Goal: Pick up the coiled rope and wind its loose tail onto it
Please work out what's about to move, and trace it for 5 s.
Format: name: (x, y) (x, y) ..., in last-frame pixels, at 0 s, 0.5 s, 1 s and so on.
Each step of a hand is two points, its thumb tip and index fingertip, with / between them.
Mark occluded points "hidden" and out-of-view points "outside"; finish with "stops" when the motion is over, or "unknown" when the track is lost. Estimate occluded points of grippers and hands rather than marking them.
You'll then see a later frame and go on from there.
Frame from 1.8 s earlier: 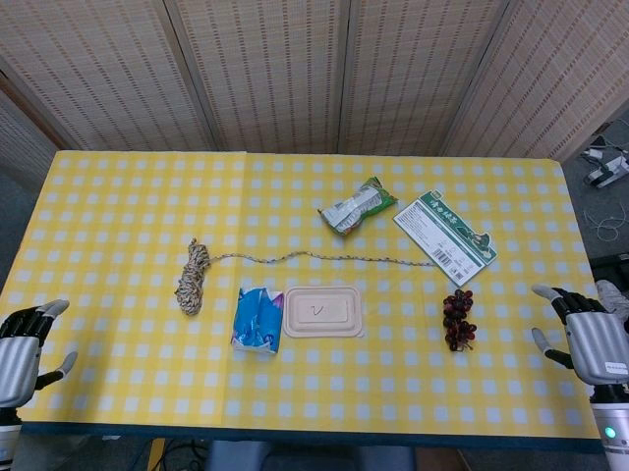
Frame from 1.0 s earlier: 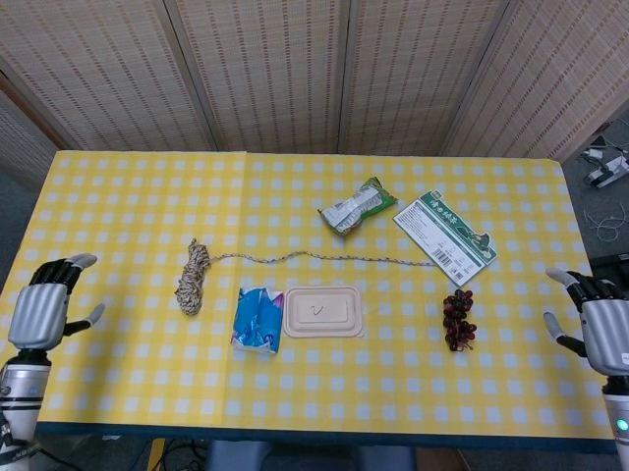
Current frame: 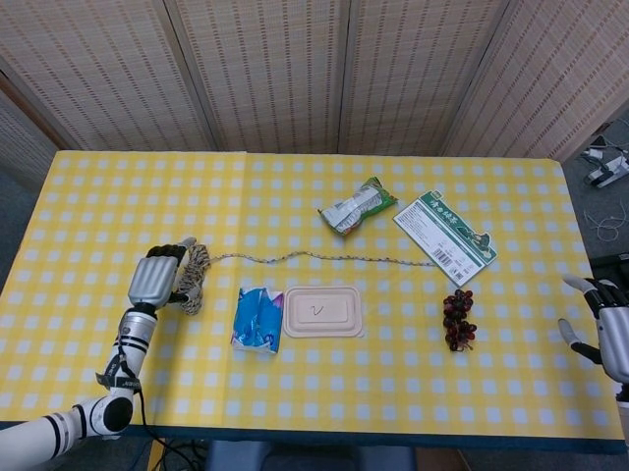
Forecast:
coiled speckled rope: (200, 272) (200, 272) (199, 266) (200, 264) (198, 263) (197, 261) (198, 242) (199, 230) (198, 230) (195, 233) (193, 233)
left hand: (197, 289)/(194, 240) (203, 292)/(194, 245) (176, 281)/(168, 234) (177, 280)/(178, 246) (182, 280)/(179, 253) (184, 279)/(178, 255) (184, 261)/(178, 240) (186, 250)/(178, 229) (185, 250)/(176, 228) (183, 253)/(174, 231) (181, 253)/(172, 232)
right hand: (561, 321)/(564, 278) (566, 325)/(569, 283) (566, 326)/(569, 283) (568, 328)/(571, 285) (571, 329)/(575, 286) (571, 329)/(576, 286) (555, 315)/(553, 275) (494, 291)/(486, 259) (416, 267)/(404, 247) (375, 272)/(367, 258) (370, 268)/(363, 259)

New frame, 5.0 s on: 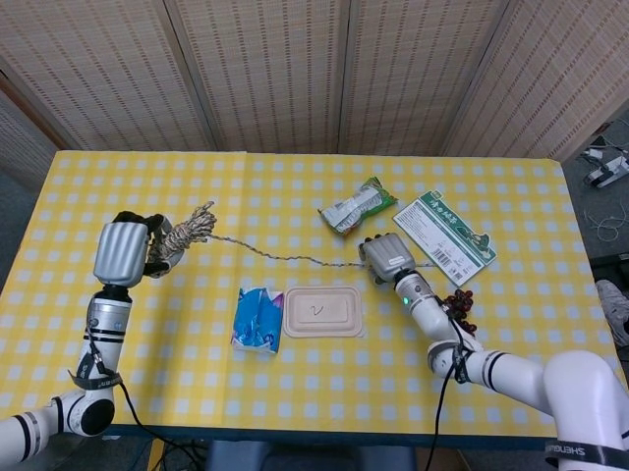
coiled speckled rope: (193, 233) (192, 232) (191, 231) (189, 231) (188, 229) (199, 225) (227, 222) (263, 249) (295, 265) (298, 254) (265, 225)
green and white card: (445, 238) (443, 238) (443, 238) (443, 238) (440, 238) (434, 237) stops
left hand: (181, 253)/(172, 232) (181, 252)/(171, 231) (181, 252)/(170, 231) (179, 252)/(168, 231) (178, 251)/(167, 230) (187, 247)/(178, 225) (213, 242)/(207, 221) (248, 263)/(246, 241) (280, 281)/(279, 255) (286, 276)/(283, 246) (261, 247)/(251, 219)
right hand: (370, 268)/(363, 259) (367, 269)/(361, 261) (365, 269)/(360, 261) (363, 269)/(359, 261) (362, 267)/(358, 259) (355, 264)/(348, 256) (329, 262)/(321, 252) (291, 248)/(278, 234) (280, 213)/(271, 201) (316, 193)/(309, 183) (327, 213)/(321, 201)

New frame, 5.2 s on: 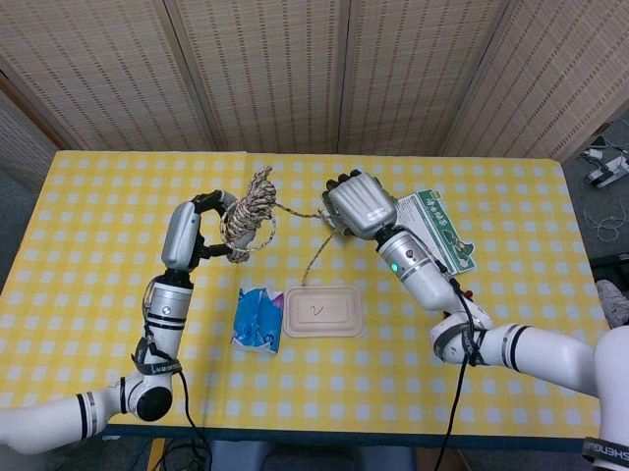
coiled speckled rope: (252, 214) (229, 195) (220, 194) (240, 220) (253, 245) (266, 258) (260, 242) (241, 216) (221, 196) (219, 199) (214, 212)
left hand: (251, 235)/(239, 208) (226, 221)/(214, 195) (215, 219)/(203, 194) (230, 238)/(223, 213) (246, 259)/(241, 237) (255, 274)/(254, 249) (252, 260)/(248, 235) (236, 238)/(227, 214) (219, 220)/(206, 196) (215, 222)/(203, 196) (207, 231)/(199, 207)
right hand: (331, 221)/(325, 209) (329, 246)/(320, 235) (298, 269)/(290, 260) (271, 263)/(261, 252) (274, 245)/(263, 232) (295, 221)/(285, 208) (302, 225)/(294, 212) (303, 238)/(294, 226) (306, 249)/(297, 238) (313, 247)/(282, 208) (367, 250)/(339, 194)

